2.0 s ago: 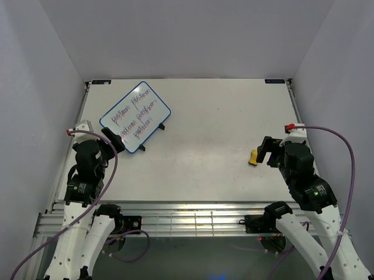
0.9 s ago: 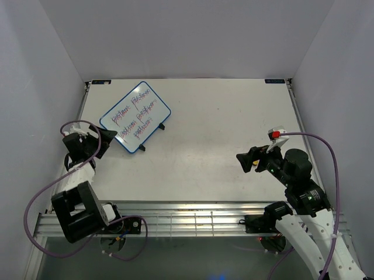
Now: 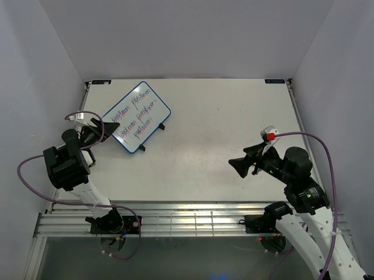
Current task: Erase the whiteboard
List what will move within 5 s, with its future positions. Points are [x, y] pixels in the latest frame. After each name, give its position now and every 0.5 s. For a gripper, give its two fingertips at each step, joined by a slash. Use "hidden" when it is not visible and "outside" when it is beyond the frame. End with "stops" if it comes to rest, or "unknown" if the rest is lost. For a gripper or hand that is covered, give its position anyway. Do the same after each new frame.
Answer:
blue-framed whiteboard: [136, 117] [136, 117] [136, 117] [136, 117] [136, 117] [136, 114] [136, 104] [139, 117] stops
wire easel stand with black feet: [141, 126] [141, 126] [141, 126] [141, 126] [141, 126] [141, 123] [141, 116] [143, 126] stops
robot's left gripper: [113, 127]/[118, 123] [114, 127]/[117, 125] [116, 129]/[119, 127] [119, 127]/[121, 125] [121, 126]/[121, 126] [121, 124]/[121, 124] [119, 112]/[119, 112] [124, 124]/[124, 124] [123, 124]/[124, 124] [116, 127]/[123, 124] [116, 126]/[119, 125]
robot's right gripper: [229, 160]/[243, 149] [227, 159]/[241, 148] [227, 159]/[241, 148] [227, 158]/[240, 147] [227, 158]/[240, 147] [228, 157]/[241, 146] [229, 150]/[246, 146] [229, 151]/[246, 148] stops

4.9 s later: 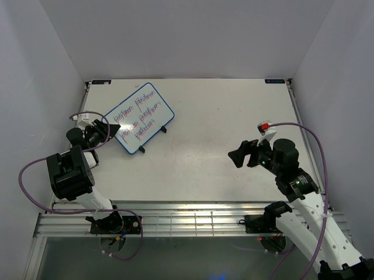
blue-framed whiteboard: [138, 118] [138, 117] [141, 114] [165, 120] [176, 163] [178, 170] [179, 172] [179, 173] [181, 174] [182, 176] [183, 177]
yellow eraser: hidden hidden hidden [254, 157] [254, 157] [254, 157] [256, 157] [256, 157] [229, 154] [183, 159] [163, 161]
robot's left gripper: [116, 126]/[119, 125] [119, 123]/[119, 123] [122, 114]/[122, 114] [140, 117]/[140, 118] [153, 157]/[153, 157] [154, 161]/[154, 161] [154, 163]/[154, 163] [155, 163]/[155, 163] [156, 164]/[156, 164] [159, 165]/[159, 165] [159, 166]/[159, 166]
robot's right gripper: [229, 153]/[245, 148] [228, 154]/[244, 148] [228, 153]/[244, 148] [244, 144]/[262, 148] [250, 146]/[262, 150] [251, 154]/[263, 158] [252, 158]/[262, 161] [253, 158]/[260, 160] [237, 149]/[243, 150] [177, 162]/[182, 158] [162, 164]/[166, 160]

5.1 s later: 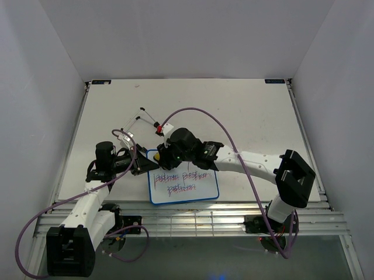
blue-framed whiteboard: [183, 177] [183, 177] [182, 178] [182, 179] [181, 177] [181, 174] [181, 173] [180, 169] [178, 163] [180, 167] [182, 170]
yellow eraser: [161, 160] [164, 160] [180, 157] [176, 160] [163, 162] [166, 163] [166, 165] [178, 166] [196, 162] [188, 157] [190, 151]
robot's left gripper: [159, 166]/[159, 166] [158, 166]/[158, 166] [158, 167]/[158, 167] [158, 168]/[158, 168] [158, 166]/[158, 165] [158, 163]/[158, 163] [158, 163]/[158, 163] [157, 161]/[157, 161] [156, 156]/[157, 156] [159, 160]/[159, 160] [159, 161]/[159, 161]
robot's right gripper: [160, 163]/[164, 158] [160, 162]/[166, 158] [178, 158]/[184, 156] [175, 163]/[180, 160] [157, 164]/[163, 159] [165, 164]/[171, 161] [162, 170]/[168, 166] [173, 170]/[179, 167] [197, 163]/[202, 161] [175, 159]/[180, 156] [192, 151]/[197, 150]

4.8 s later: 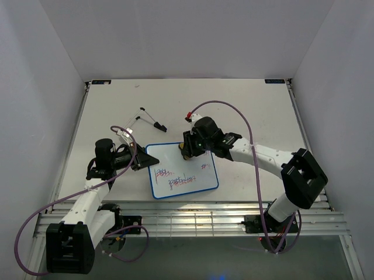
yellow eraser: [185, 151] [200, 151] [182, 155] [204, 156] [199, 160] [188, 162] [202, 166] [201, 164] [205, 161] [207, 160] [192, 155]
robot's right gripper: [183, 152]/[188, 150] [197, 152]/[202, 151] [179, 157]/[184, 155] [200, 157]/[205, 156] [205, 159]/[210, 158] [179, 164]/[183, 162] [204, 169]/[209, 167] [199, 166]/[204, 164] [195, 160]/[199, 158] [204, 161]/[209, 160] [189, 157]/[194, 155]

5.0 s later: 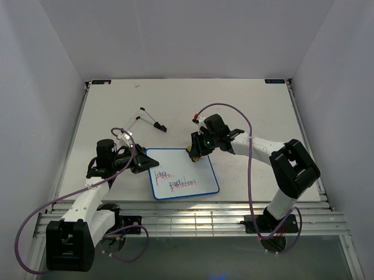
yellow eraser: [193, 153] [188, 169] [191, 174] [186, 182] [194, 180] [192, 180] [180, 183] [180, 182] [182, 178] [185, 175] [184, 174]
robot's right gripper: [189, 156]/[194, 154] [187, 172]/[191, 169] [197, 176]/[201, 173] [180, 186]/[184, 182] [195, 183]/[200, 179] [193, 181]/[198, 178] [174, 186]/[179, 182] [186, 182]/[192, 179] [170, 187]/[175, 183] [172, 181]/[177, 177] [184, 179]/[189, 175]

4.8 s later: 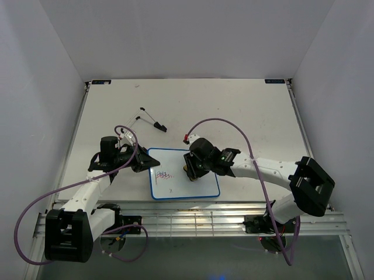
blue-framed whiteboard: [183, 174] [183, 173] [183, 172] [183, 172] [183, 173] [183, 176] [183, 177] [183, 176] [182, 174] [182, 170] [181, 166]
yellow eraser: [190, 173] [178, 175] [165, 178] [167, 174] [170, 169] [167, 172] [162, 178] [159, 179] [161, 181] [173, 187] [173, 184]
robot's right gripper: [188, 174]/[193, 172] [169, 183]/[174, 179] [159, 183]/[164, 179] [162, 177]/[167, 173] [175, 170]/[181, 166] [164, 173]/[169, 169] [158, 182]/[163, 178] [155, 181]/[160, 176] [154, 186]/[159, 181] [162, 197]/[167, 192] [178, 183]/[184, 180]

